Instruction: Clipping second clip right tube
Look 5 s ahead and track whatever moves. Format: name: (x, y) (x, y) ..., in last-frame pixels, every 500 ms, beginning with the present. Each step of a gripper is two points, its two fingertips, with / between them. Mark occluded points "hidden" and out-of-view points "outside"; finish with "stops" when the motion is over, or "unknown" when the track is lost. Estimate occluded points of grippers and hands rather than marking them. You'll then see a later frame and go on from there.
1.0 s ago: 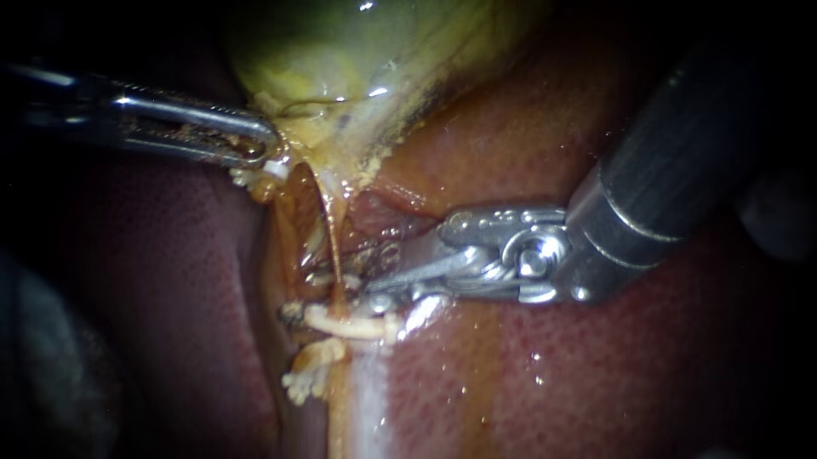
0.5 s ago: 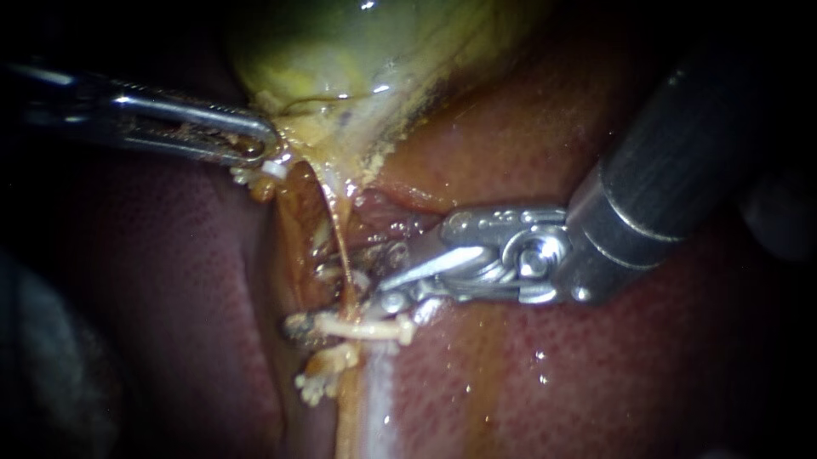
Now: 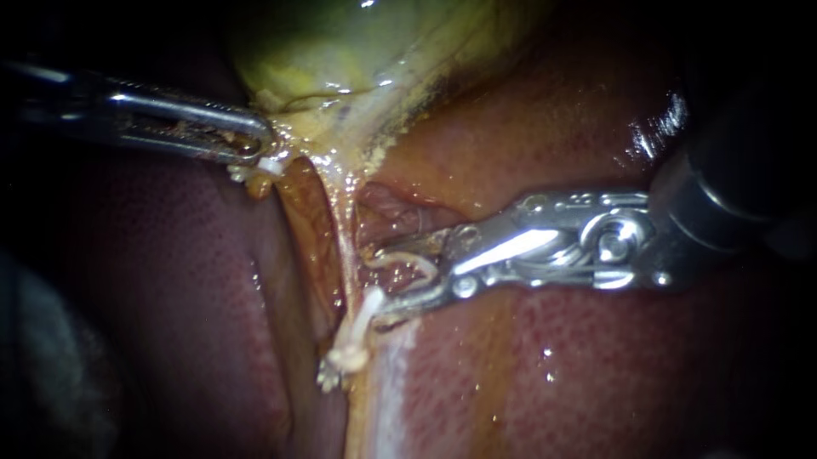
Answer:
white surgical clip: (400, 282) (419, 272) (422, 266) (425, 261) (378, 282) (331, 303) (323, 316) (338, 324) (336, 324) (326, 320) (319, 316)
clipped duct stump: (350, 343) (356, 333) (349, 341) (342, 349) (341, 350) (340, 351) (345, 353) (347, 360) (338, 354) (325, 350) (310, 351)
thin orange tissue tube: (349, 255) (356, 252) (352, 253) (349, 254) (339, 255) (329, 257) (334, 260) (337, 261) (332, 261) stops
right gripper: (366, 258)/(355, 323) (380, 247)/(363, 315) (382, 242)/(367, 309) (383, 237)/(371, 303) (332, 261)/(324, 322) (282, 284)/(276, 341) (273, 297)/(267, 356) (282, 305)/(281, 366) (278, 307)/(277, 363) (270, 314)/(270, 349) (263, 317)/(266, 333)

